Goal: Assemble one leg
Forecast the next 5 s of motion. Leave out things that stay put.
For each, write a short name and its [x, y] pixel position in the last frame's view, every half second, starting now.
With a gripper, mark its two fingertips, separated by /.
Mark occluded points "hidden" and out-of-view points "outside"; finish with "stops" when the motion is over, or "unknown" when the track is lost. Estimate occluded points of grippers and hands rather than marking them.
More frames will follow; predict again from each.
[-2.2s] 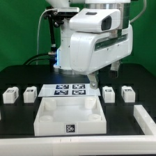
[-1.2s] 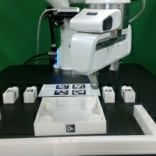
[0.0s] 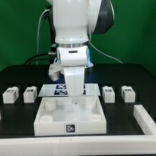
white square tabletop: [70, 116] [70, 116] [71, 117] [74, 117] [92, 121] [105, 122] [110, 123] stops
gripper: [75, 103]/[74, 94] [75, 103]/[74, 96] [75, 100]/[75, 99] [75, 100]/[75, 99] [95, 105]/[94, 104] [108, 108]/[108, 107] [108, 108]/[108, 107] [109, 113]/[106, 103] [109, 113]/[105, 102] [115, 90]/[118, 82] [121, 87]/[135, 81]

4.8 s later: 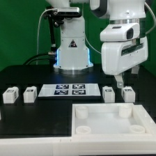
gripper: [123, 86]/[133, 80] [120, 87]/[139, 83] [122, 88]/[144, 84] [121, 87]/[142, 84] [121, 87]/[142, 84] [120, 84]/[141, 82] [119, 84]/[140, 83] [120, 88]/[141, 86] [120, 93]/[140, 92] [123, 93]/[136, 93] [125, 93]/[134, 93]

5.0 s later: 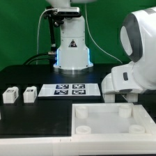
white table leg with tags: [130, 94] [129, 81] [133, 52] [133, 58] [134, 65] [132, 74] [134, 98] [138, 105] [139, 109] [138, 111] [137, 113]
gripper: [125, 93]/[134, 93] [125, 82]/[134, 81] [128, 51]/[138, 50] [127, 57]/[138, 55] [128, 60]/[140, 59] [122, 68]/[135, 67] [126, 93]/[139, 91] [131, 102]/[144, 100] [131, 107]/[143, 105] [130, 111]/[142, 109] [123, 112]/[148, 108]

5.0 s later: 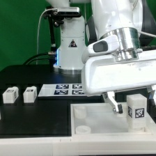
gripper: [123, 112]/[148, 108] [122, 113]/[150, 108] [123, 97]/[151, 92] [125, 101]/[152, 94] [126, 107]/[153, 99] [132, 105]/[145, 101] [131, 105]/[146, 104] [135, 103]/[147, 106] [139, 103]/[144, 110] [131, 103]/outside [123, 109]/outside

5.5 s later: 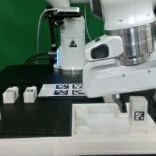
gripper: [126, 112]/[152, 108] [129, 110]/[143, 112] [135, 108]/[140, 113] [132, 106]/[148, 114] [124, 109]/[154, 111] [121, 112]/[153, 109] [131, 109]/[144, 112] [137, 108]/[143, 113] [132, 104]/[152, 113] [124, 108]/outside [123, 113]/[154, 108]

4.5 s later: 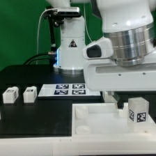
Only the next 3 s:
white square tabletop: [110, 123] [110, 123] [110, 123] [110, 122] [110, 120] [108, 120] [103, 122]
white table leg with tags: [138, 116] [138, 116] [137, 116] [138, 116] [138, 116] [136, 116] [130, 115]
gripper: [124, 108]/outside [123, 113]/[154, 108] [130, 111]/[145, 110] [135, 108]/[144, 113] [136, 108]/[139, 114] [139, 107]/[138, 114] [145, 99]/[146, 113]

